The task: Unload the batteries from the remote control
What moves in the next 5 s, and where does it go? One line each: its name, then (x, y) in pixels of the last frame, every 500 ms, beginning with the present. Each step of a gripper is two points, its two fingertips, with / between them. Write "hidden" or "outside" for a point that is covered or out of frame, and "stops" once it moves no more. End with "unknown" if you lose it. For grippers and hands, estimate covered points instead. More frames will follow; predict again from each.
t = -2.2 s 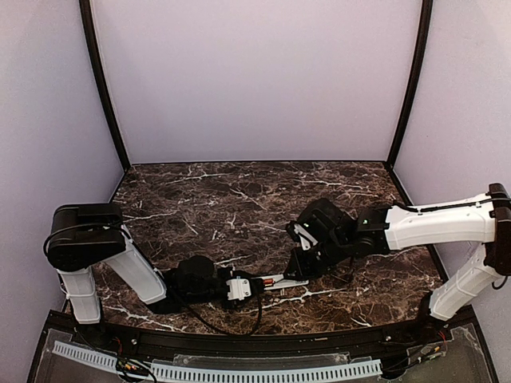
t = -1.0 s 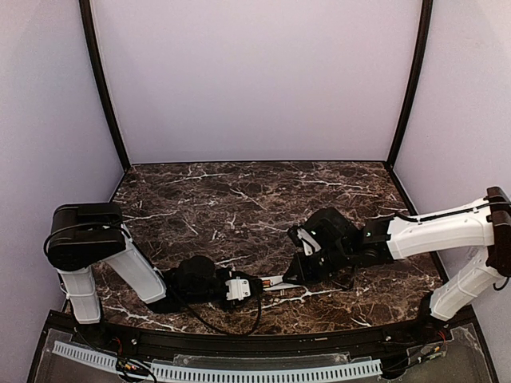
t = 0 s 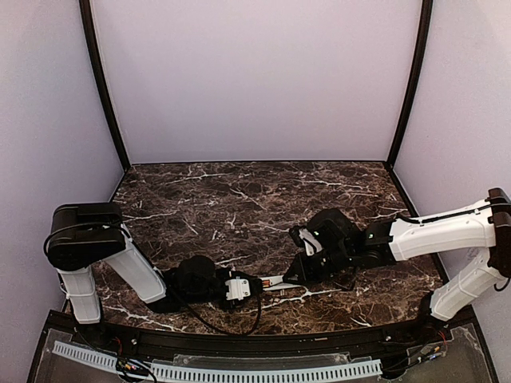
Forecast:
white remote control: (283, 281) (283, 281) (283, 281) (285, 282) (285, 281) (284, 280) (279, 269) (264, 255) stops
orange battery: (269, 285) (269, 285) (269, 285) (271, 290) (275, 315) (281, 331) stops
orange battery: (266, 282) (266, 282) (266, 282) (269, 282) (268, 281) (268, 280) (264, 272) (253, 262) (257, 262) (260, 265) (262, 268)
thin clear-handled screwdriver: (288, 278) (288, 278) (284, 275) (266, 264) (267, 261) (283, 254) (299, 253) (309, 256) stops
robot's left gripper: (257, 278)/(259, 292) (257, 278)/(259, 292) (257, 278)/(259, 291) (262, 277)/(263, 291) (262, 277)/(263, 291) (261, 276)/(263, 290) (254, 268)/(260, 281) (246, 264)/(256, 271) (247, 267)/(259, 272) (253, 272)/(271, 279) (254, 274)/(270, 284)
robot's right gripper: (283, 280)/(286, 280) (283, 280)/(285, 280) (282, 279)/(285, 279) (259, 263)/(261, 263) (259, 262)/(261, 262) (279, 252)/(281, 252) (301, 248)/(304, 249) (305, 253)/(308, 253) stops

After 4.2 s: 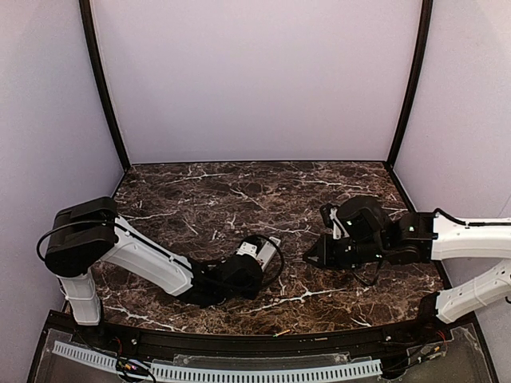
thin clear-handled screwdriver: (308, 259) (307, 256) (307, 253) (298, 254) (288, 257) stops
robot's left gripper: (248, 270)/(263, 276) (257, 274)/(275, 282) (242, 264)/(257, 274) (242, 263)/(252, 275) (251, 264)/(257, 273) stops
robot's right gripper: (305, 256)/(308, 257) (305, 257)/(308, 258) (307, 252)/(310, 252) (288, 254)/(291, 254) (283, 260)/(286, 260) (279, 260)/(282, 260) (279, 259)/(282, 259) (281, 257)/(284, 257) (281, 259)/(284, 259) stops

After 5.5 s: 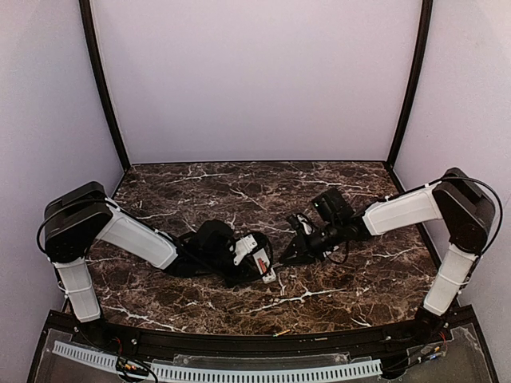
white remote control: (262, 260) (262, 260) (262, 260) (262, 260) (263, 259) (263, 259) (263, 259) (263, 259) (262, 259) (256, 259) (219, 255)
orange battery: (262, 266) (207, 214) (173, 201) (149, 201) (131, 201) (121, 200) hidden hidden hidden hidden hidden
thin clear-handled screwdriver: (284, 260) (285, 261) (285, 262) (284, 258) (288, 247) (301, 239) (315, 244) (323, 247) (325, 247) stops
robot's left gripper: (253, 266)/(258, 275) (253, 266)/(258, 275) (253, 266)/(258, 274) (253, 266)/(259, 274) (248, 261)/(257, 274) (242, 247)/(259, 255) (241, 251)/(265, 254) (246, 252)/(271, 255) (252, 256)/(271, 257) (255, 254)/(267, 257) (210, 249)/(222, 252)
robot's right gripper: (280, 262)/(282, 263) (280, 263)/(282, 263) (280, 262)/(282, 263) (280, 261)/(282, 262) (280, 250)/(283, 251) (299, 237)/(301, 238) (315, 241)/(317, 241) (320, 246)/(323, 247) (321, 247)/(323, 247) (322, 249)/(324, 249) (325, 247)/(327, 248)

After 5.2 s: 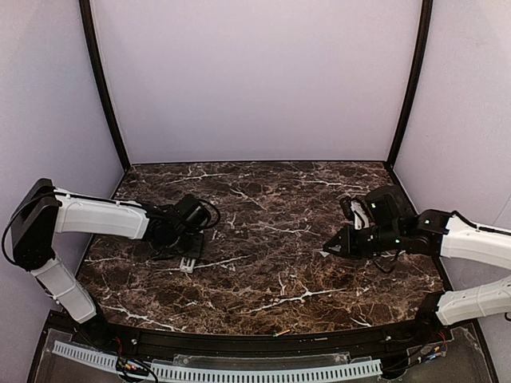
white remote control: (192, 251) (181, 254) stops
thin clear-handled screwdriver: (328, 248) (326, 251) (303, 256) (286, 266) (283, 269) (282, 268) (277, 264) (252, 245) (218, 253) stops
robot's left gripper: (186, 247)/(198, 249) (167, 254)/(191, 257) (179, 227)/(206, 237) (253, 236)/(264, 258) (270, 258)/(273, 279) (274, 271)/(275, 280) (273, 273)/(273, 275) (244, 256)/(246, 257) (217, 260)/(220, 260) (210, 259)/(228, 259) (182, 225)/(209, 229)
robot's right gripper: (325, 248)/(327, 248) (321, 251)/(324, 251) (295, 253)/(297, 253) (283, 268)/(285, 268) (278, 272)/(280, 272) (276, 272)/(278, 272) (274, 266)/(285, 266) (301, 239)/(322, 241) (311, 244)/(332, 247) (316, 237)/(338, 239) (334, 215)/(364, 217)

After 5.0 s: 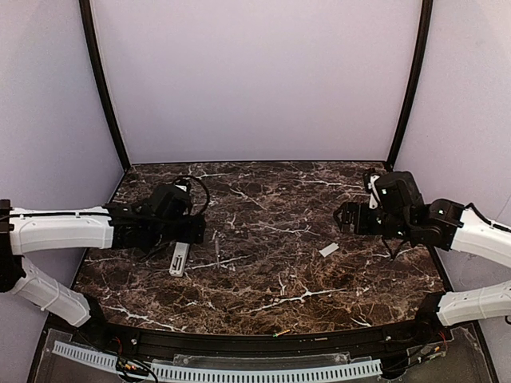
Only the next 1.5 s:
robot's left gripper: (178, 221)/(204, 224) (130, 212)/(155, 218) (112, 211)/(138, 215) (114, 208)/(139, 210)
robot's right gripper: (336, 214)/(366, 215) (365, 200)/(396, 198) (377, 212)/(406, 209) (382, 201)/(410, 198)

